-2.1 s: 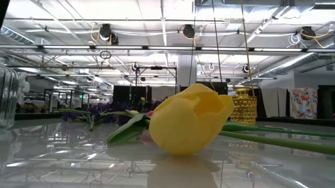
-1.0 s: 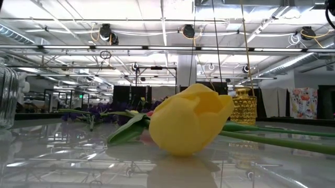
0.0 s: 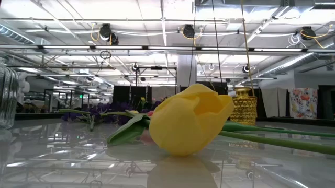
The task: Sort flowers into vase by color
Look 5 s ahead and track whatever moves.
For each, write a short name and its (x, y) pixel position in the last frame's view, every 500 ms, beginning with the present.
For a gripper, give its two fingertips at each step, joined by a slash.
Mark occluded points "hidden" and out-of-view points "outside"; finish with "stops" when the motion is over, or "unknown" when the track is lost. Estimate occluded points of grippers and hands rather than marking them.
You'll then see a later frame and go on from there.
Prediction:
robot's left gripper: outside outside outside outside outside outside (192, 0)/outside (188, 53)/(186, 39) (185, 104)/(174, 108) (178, 113)/(164, 119) (177, 130)/(163, 136)
robot's right gripper: outside outside outside outside outside outside outside outside (290, 3)/(289, 7) stops

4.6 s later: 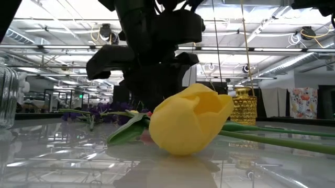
red tulip with green stem: (225, 134) (225, 134) (220, 118) (217, 66) (216, 25) hidden (272, 7) (280, 9) (291, 10) (291, 15) hidden
robot's left gripper: (178, 114)/(164, 119) (176, 130)/(166, 135) (163, 112)/(162, 113) (151, 64)/(150, 65) (178, 15)/(177, 16) outside outside outside outside outside outside
robot's right gripper: (292, 4)/(290, 8) (292, 4)/(290, 8) (292, 2)/(290, 6) outside outside outside outside/(226, 0) outside outside outside outside

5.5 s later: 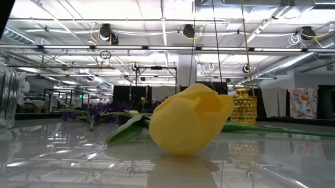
red tulip with green stem: hidden hidden hidden (224, 5) (219, 4) (217, 5) (216, 6) hidden hidden hidden hidden

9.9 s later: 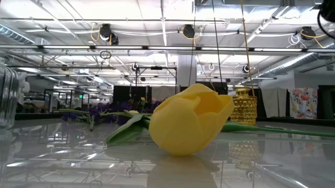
robot's left gripper: outside outside outside (174, 20)/(178, 16) (158, 16)/(162, 10) (150, 65)/(157, 64) (128, 88)/(138, 89) (125, 101)/(135, 101) (121, 112)/(130, 114) (120, 115)/(128, 116) (123, 116)/(125, 116)
robot's right gripper: outside outside outside (252, 1)/(252, 2) (258, 19)/(258, 19) (258, 26)/(258, 26) (262, 18)/(263, 18) (262, 19)/(262, 19) (260, 19)/(261, 20) stops

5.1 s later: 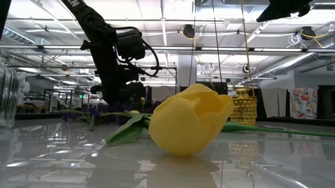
pale yellow flower with thin stem: (106, 113) (106, 113) (106, 113) (117, 90) (113, 48) (98, 10) hidden hidden hidden hidden hidden
robot's left gripper: (123, 115)/(126, 116) (119, 115)/(127, 116) (121, 121)/(126, 123) (137, 99)/(137, 99) (140, 17)/(140, 17) outside outside outside outside outside outside
robot's right gripper: (258, 21)/(259, 21) (259, 21)/(259, 21) (259, 22)/(260, 22) (259, 22)/(260, 22) (255, 16)/(255, 16) outside outside outside outside outside outside

